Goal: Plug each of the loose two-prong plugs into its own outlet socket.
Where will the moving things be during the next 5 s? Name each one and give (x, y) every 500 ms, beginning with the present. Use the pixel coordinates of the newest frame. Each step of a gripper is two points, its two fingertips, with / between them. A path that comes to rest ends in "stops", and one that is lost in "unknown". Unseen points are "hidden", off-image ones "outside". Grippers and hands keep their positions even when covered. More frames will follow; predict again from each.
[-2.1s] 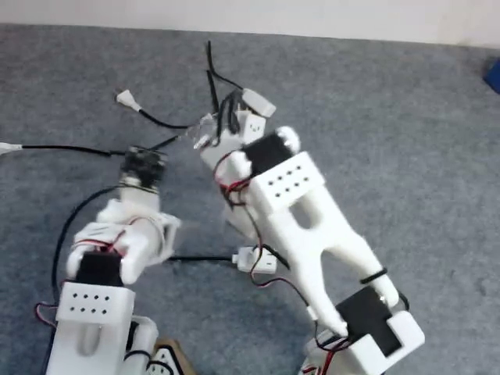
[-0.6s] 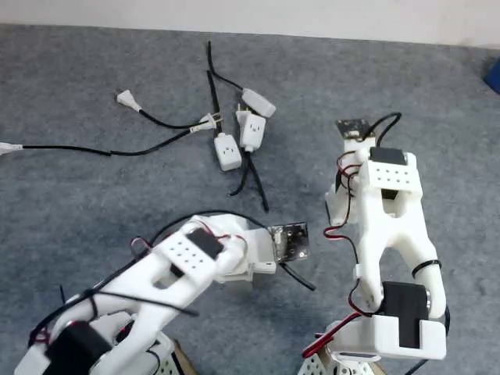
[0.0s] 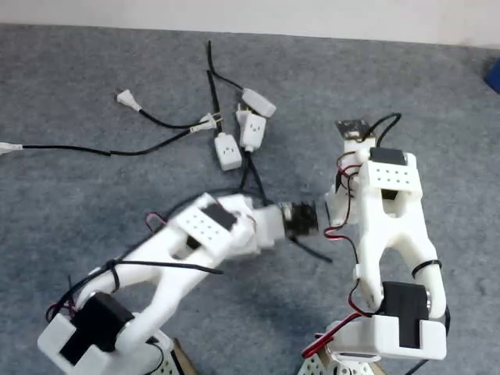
white socket with inserted plug: (256, 237) hidden hidden hidden (6, 175) stops
white outlet socket with black cord: (227, 150) (227, 150) (227, 150) (227, 150) (227, 150) (227, 150) (227, 150) (227, 150) (227, 151) (218, 142) (199, 122)
white outlet socket with black cord: (252, 134) (261, 136) (261, 136) (261, 136) (261, 136) (261, 136) (261, 136) (264, 138) stops
left gripper: (248, 227)/(256, 250) (156, 150)/(175, 166) (0, 137)/(12, 152) outside (43, 141)/(83, 159) (117, 134)/(155, 147) (199, 136)/(233, 141) (209, 148)/(241, 150) (213, 152)/(240, 153) (207, 142)/(229, 145) (189, 125)/(208, 136)
right gripper: (330, 221)/(350, 219) (328, 227)/(348, 223) (315, 237)/(334, 230) (315, 237)/(334, 230) (315, 237)/(334, 230) (314, 239)/(334, 233) (314, 244)/(334, 238) (315, 245)/(334, 240) stops

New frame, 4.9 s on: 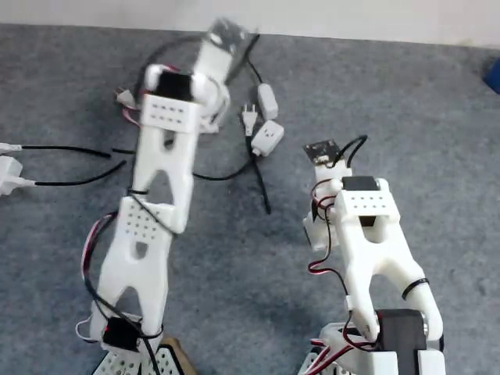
white outlet socket with black cord: (199, 122) hidden (208, 230) (209, 235) (211, 242) (213, 249) (214, 248) (215, 245) (220, 255) stops
left gripper: (190, 119)/(209, 129) (186, 167)/(202, 182) (198, 208)/(205, 227) (198, 217)/(203, 237) (188, 211)/(196, 231) (177, 205)/(188, 224) (177, 218)/(190, 237) (179, 234)/(193, 253) (170, 212)/(180, 226) (192, 244)/(200, 256) (192, 247)/(200, 259)
right gripper: (312, 248)/(331, 241) (321, 250)/(340, 245) (323, 252)/(342, 247) (323, 253)/(342, 248) (323, 253)/(343, 249) (323, 253)/(343, 249) (322, 259)/(342, 255) (321, 266)/(340, 262) stops

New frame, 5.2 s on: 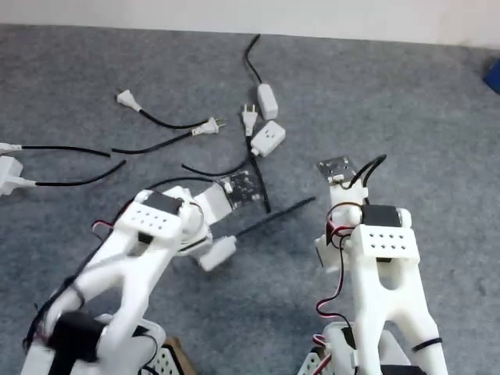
white outlet socket with black cord: (219, 252) (221, 258) (223, 263) (228, 271) (236, 281) (237, 282) (229, 273) (227, 270) (222, 263) (216, 251) (216, 247)
left gripper: (191, 246)/(199, 259) (194, 251)/(202, 263) (197, 255)/(206, 267) (205, 264)/(213, 275) (216, 275)/(224, 285) (214, 273)/(222, 284) (192, 254)/(200, 265) (200, 265)/(208, 278) (203, 269)/(212, 282) (190, 250)/(199, 262) (171, 212)/(183, 225)
right gripper: (323, 267)/(342, 262) (323, 267)/(342, 262) (323, 267)/(342, 262) (333, 272)/(352, 269) (349, 280)/(369, 279) (352, 283)/(371, 283) (352, 283)/(371, 283) (348, 283)/(368, 282) (345, 283)/(365, 282) stops

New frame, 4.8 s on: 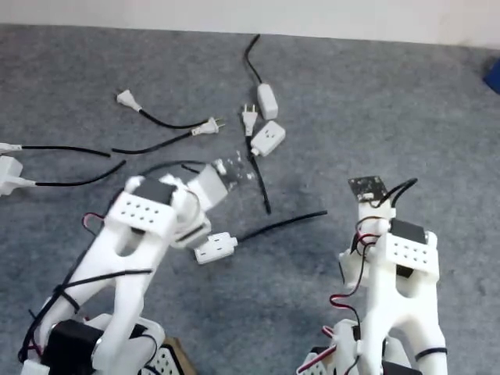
white two-prong plug with black cord: (202, 129) (202, 129) (202, 129) (202, 129) (203, 129) (203, 129) (202, 128) (177, 123) (229, 112) (283, 183) (337, 255)
left gripper: (183, 238)/(193, 251) (153, 172)/(167, 187) (160, 123)/(179, 140) (162, 122)/(185, 137) (168, 126)/(186, 140) (174, 129)/(187, 143) (179, 133)/(187, 144) (156, 133)/(164, 143) (206, 121)/(214, 131) (269, 181)/(275, 195) (332, 241)/(335, 259)
right gripper: (344, 283)/(363, 282) (341, 283)/(361, 281) (341, 283)/(361, 281) (341, 283)/(361, 281) (341, 284)/(360, 282) (340, 284)/(359, 283) (339, 285)/(359, 284) (339, 285)/(359, 284) (350, 285)/(370, 285) (378, 287)/(396, 292) (405, 289)/(423, 298)

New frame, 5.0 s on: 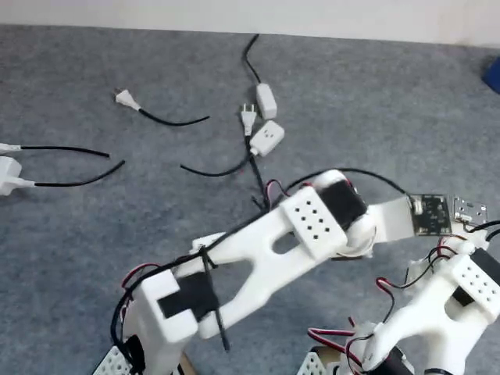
white two-prong plug with black cord: (337, 255) (337, 255) (337, 255) (337, 255) (337, 255) (337, 255) (337, 255) (337, 255) (333, 245) (299, 176) (256, 147)
left gripper: (332, 241)/(335, 259) (248, 180)/(267, 199) (131, 141)/(161, 159) (61, 184)/(97, 213) (58, 183)/(94, 209) (54, 184)/(86, 208) (51, 184)/(81, 208) (51, 184)/(81, 208) (53, 183)/(84, 207) (67, 172)/(103, 194) (90, 137)/(147, 148)
right gripper: (405, 289)/(423, 298) (377, 281)/(394, 279) (337, 272)/(352, 257) (338, 274)/(336, 245) (334, 278)/(330, 248) (337, 277)/(337, 246) (338, 268)/(338, 242) (339, 268)/(341, 245) (332, 251)/(336, 240) (293, 182)/(305, 174) (250, 152)/(263, 148)

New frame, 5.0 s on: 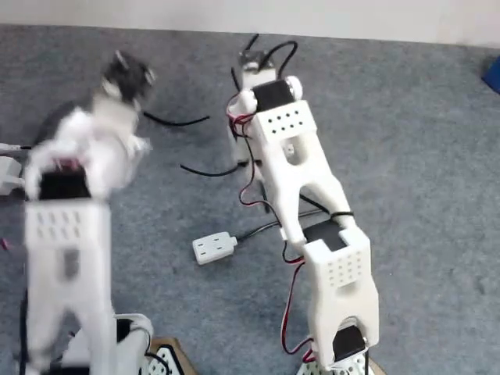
white two-prong plug with black cord: (256, 147) (254, 139) hidden hidden hidden hidden hidden hidden hidden hidden (229, 194)
left gripper: (90, 137)/(147, 148) (142, 195)/(192, 230) (178, 184)/(223, 220) (189, 177)/(229, 216) (194, 174)/(232, 213) (189, 174)/(231, 210) (180, 171)/(229, 205) (167, 176)/(222, 206) (147, 189)/(201, 212) (126, 203)/(179, 218) (92, 216)/(141, 226)
right gripper: (250, 152)/(263, 148) (247, 146)/(260, 142) (240, 179)/(253, 175) (233, 182)/(246, 178) (233, 187)/(246, 183) (244, 189)/(257, 186) (242, 186)/(255, 182) (229, 188)/(242, 184) (232, 194)/(244, 188) (234, 200)/(246, 192) (227, 201)/(236, 191)

